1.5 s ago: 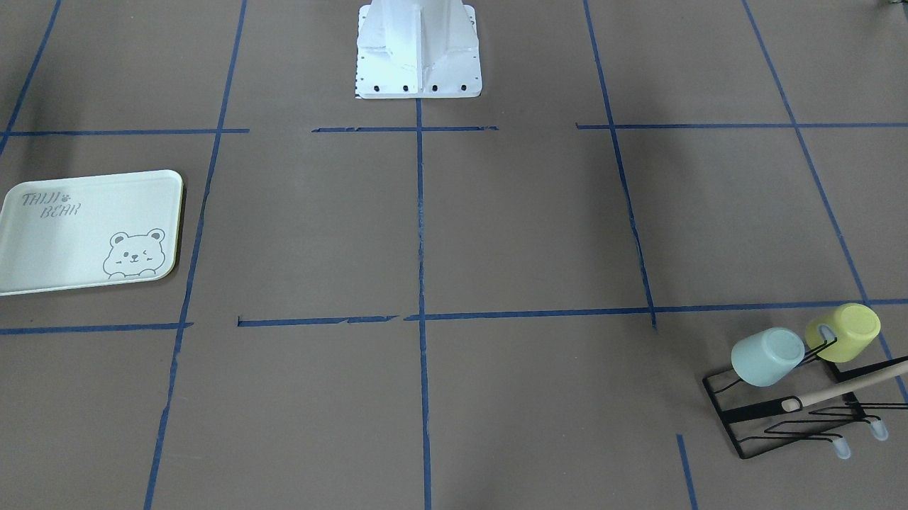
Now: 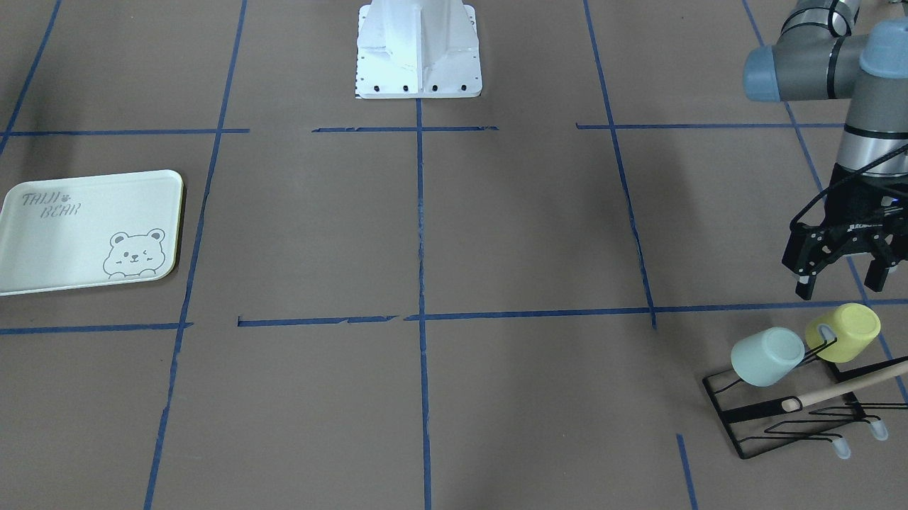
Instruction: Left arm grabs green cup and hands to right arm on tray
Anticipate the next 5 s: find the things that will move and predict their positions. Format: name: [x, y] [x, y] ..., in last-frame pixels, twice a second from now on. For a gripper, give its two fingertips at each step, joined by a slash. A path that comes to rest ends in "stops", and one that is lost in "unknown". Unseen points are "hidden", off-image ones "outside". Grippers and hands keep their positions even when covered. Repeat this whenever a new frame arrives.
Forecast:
robot's left gripper: [868, 291]/[804, 298] [834, 324]/[775, 334] [822, 340]/[766, 350] [807, 342]/[751, 351] [794, 342]/[740, 350] [790, 346]/[735, 354] [799, 356]/[740, 364] [802, 360]/[741, 367] [804, 358]/[744, 365] [804, 358]/[745, 366] [799, 364]/[757, 370]

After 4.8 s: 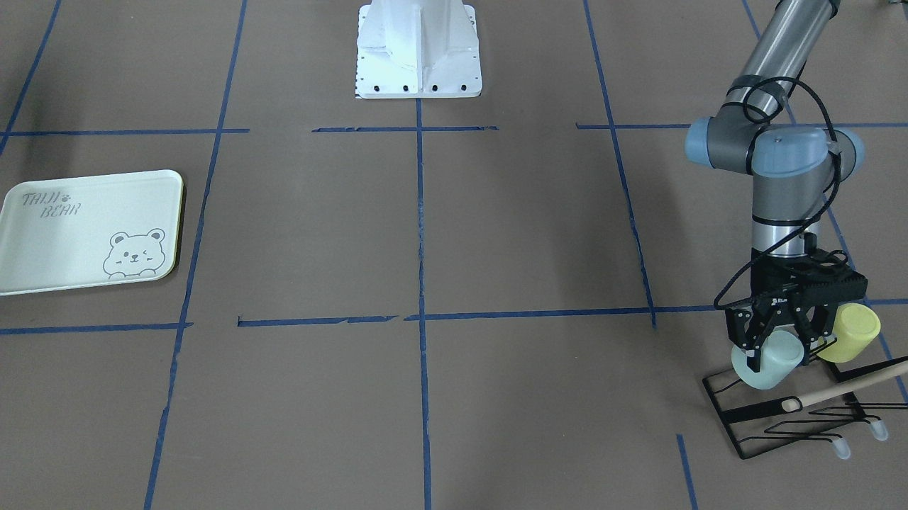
pale green cup: [768, 358] [782, 359] [797, 359] [814, 326] [796, 298] [709, 280] [633, 236] [562, 180] [491, 125] [454, 95] [441, 86]
robot's left gripper: [800, 362]/[751, 368] [806, 366]/[763, 371] [831, 366]/[784, 371] [871, 342]/[821, 345] [836, 308]/[791, 313] [725, 288]/[693, 292] [633, 232]/[610, 231] [525, 163]/[510, 152] [486, 133]/[476, 117] [463, 117]/[454, 100] [446, 113]/[436, 97]
robot's right gripper: outside outside outside outside outside outside [63, 179]/[32, 196] [174, 126]/[156, 159] [254, 62]/[253, 106] [320, 25]/[323, 72] [376, 21]/[375, 64]

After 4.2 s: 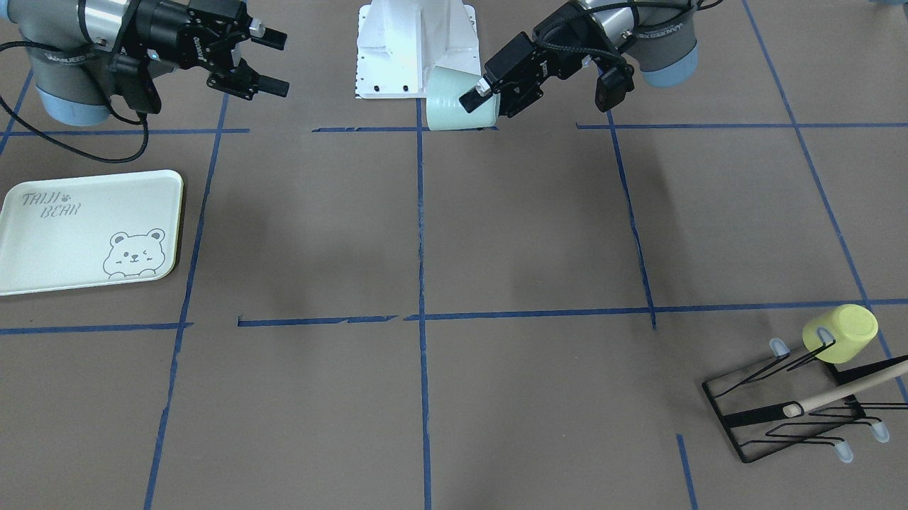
pale green cup: [461, 101] [448, 92] [435, 83] [426, 73] [421, 62] stops
robot's left gripper: [474, 124]/[464, 107] [455, 115]/[445, 99] [443, 111]/[433, 94] [435, 96]/[426, 78] [432, 88]/[424, 71] [429, 89]/[421, 72] [426, 87]/[418, 70] [424, 82]/[416, 65] [425, 84]/[416, 67] [425, 85]/[417, 68] [431, 84]/[419, 59]
robot's right gripper: [285, 43]/[288, 88] [342, 22]/[343, 68] [390, 19]/[388, 60] [396, 14]/[395, 57] [396, 17]/[396, 58] [400, 22]/[399, 60] [410, 28]/[407, 62] [413, 33]/[410, 61] [416, 36]/[414, 57] [418, 38]/[416, 53] [419, 45]/[419, 46]

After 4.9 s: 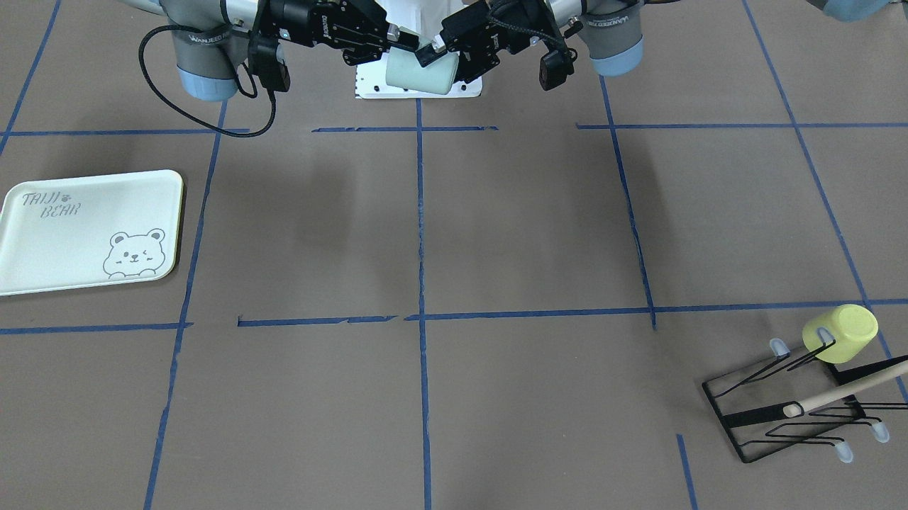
pale green cup: [421, 68] [419, 65] [416, 61] [402, 84] [365, 133] [309, 178] [228, 193] [134, 193] [40, 193] [13, 198] [35, 207]
robot's left gripper: [431, 84]/[418, 60] [432, 85]/[420, 60] [441, 98]/[429, 73] [474, 153]/[464, 133] [536, 216]/[508, 211] [646, 228]/[600, 227] [774, 190]/[713, 183] outside/[851, 158] outside/[902, 128] outside/[899, 121] outside/[899, 121]
robot's right gripper: [419, 45]/[418, 46] [419, 43]/[419, 44] [416, 39]/[415, 41] [404, 51]/[404, 52] [370, 126]/[370, 127] [300, 181]/[298, 181] [195, 191]/[193, 192] [46, 193]/[45, 193] outside outside [55, 189]/[54, 189]

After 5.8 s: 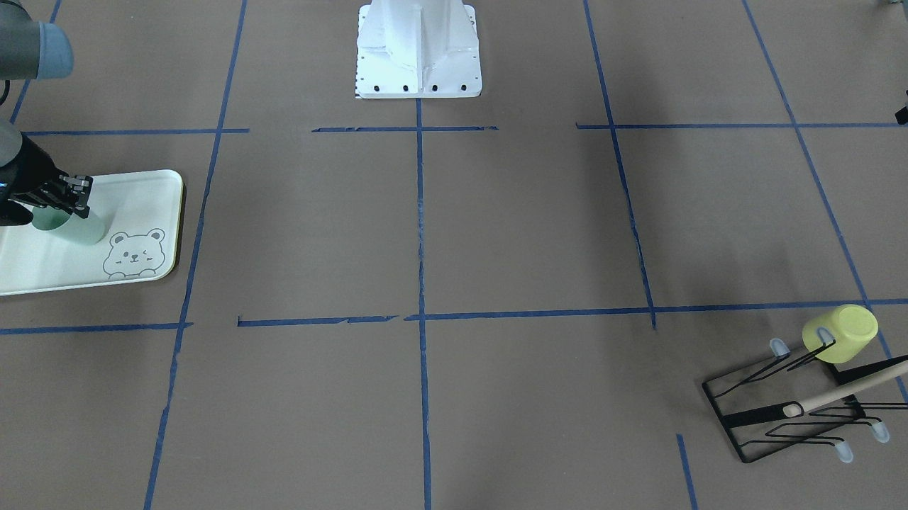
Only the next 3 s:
robot's right gripper: [95, 215]/[88, 215] [105, 214]/[56, 216] [51, 192]/outside outside outside stops

